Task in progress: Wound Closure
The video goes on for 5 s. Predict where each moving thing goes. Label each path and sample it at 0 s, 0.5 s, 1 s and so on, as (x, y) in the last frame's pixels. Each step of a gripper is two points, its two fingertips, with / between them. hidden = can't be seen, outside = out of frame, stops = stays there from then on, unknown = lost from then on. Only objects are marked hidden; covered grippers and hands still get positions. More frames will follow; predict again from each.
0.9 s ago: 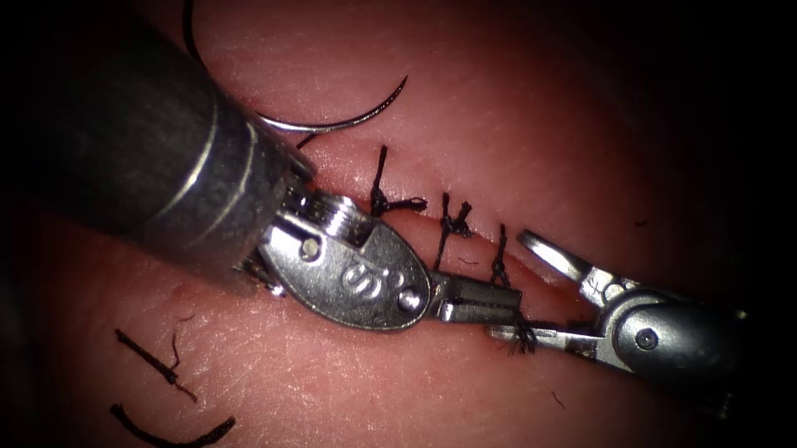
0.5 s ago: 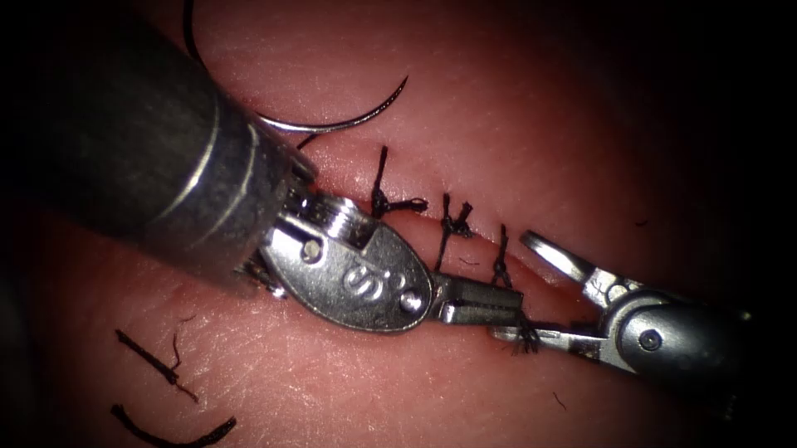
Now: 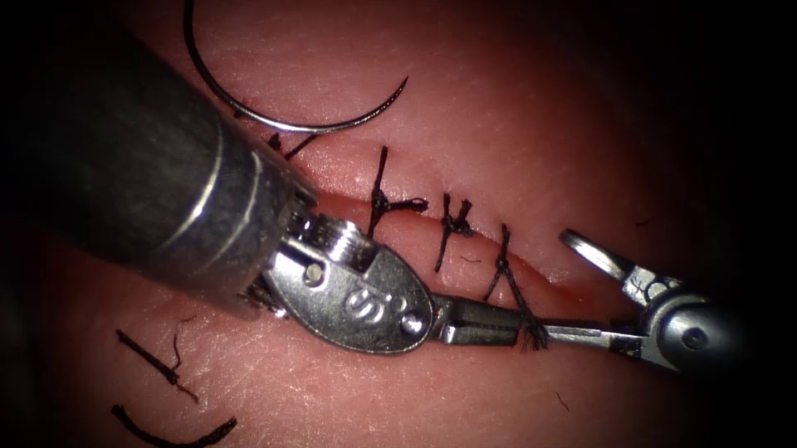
frayed black suture tail: (532, 326) (534, 326) (532, 327) (529, 327) (528, 326) (523, 327) (522, 329) stops
left gripper: (521, 320)/(517, 337) (534, 309)/(524, 358) (549, 297)/(534, 371) (555, 316)/(547, 350) (560, 322)/(554, 339) (554, 323)/(549, 340) (554, 328)/(549, 345) stops
right gripper: (563, 235)/(528, 329) (676, 227)/(635, 314) (676, 225)/(633, 311) (668, 225)/(628, 312) (645, 231)/(611, 322) (608, 238)/(576, 333) (525, 250)/(504, 345) (479, 245)/(465, 339) (449, 239)/(440, 331) (427, 246)/(421, 325) (422, 270)/(418, 309)

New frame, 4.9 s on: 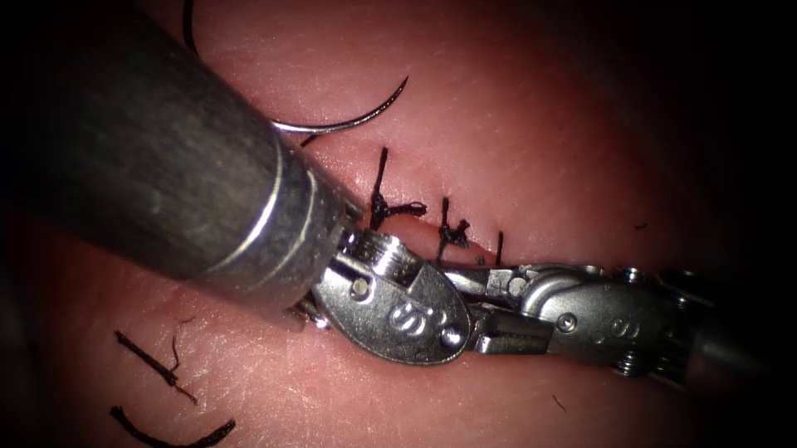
frayed black suture tail: (517, 330) (515, 333) (513, 335) (511, 337) (514, 340) (524, 353) (544, 376) (563, 398) (546, 397) (521, 392) (523, 387)
left gripper: (553, 330)/(547, 347) (551, 335)/(545, 353) (548, 340)/(542, 358) (547, 342)/(541, 359) (550, 344)/(543, 362) (559, 360)/(553, 377) (581, 385)/(575, 403) (602, 409)/(597, 428) (540, 392)/(542, 437) (457, 363)/(467, 441) (402, 313)/(409, 423)
right gripper: (418, 275)/(416, 306) (435, 252)/(428, 319) (443, 232)/(434, 327) (418, 244)/(413, 313) (415, 248)/(409, 305) (461, 215)/(448, 309) (541, 205)/(518, 297) (620, 195)/(589, 285) (637, 195)/(602, 283) (638, 197)/(601, 285) (627, 197)/(589, 286)

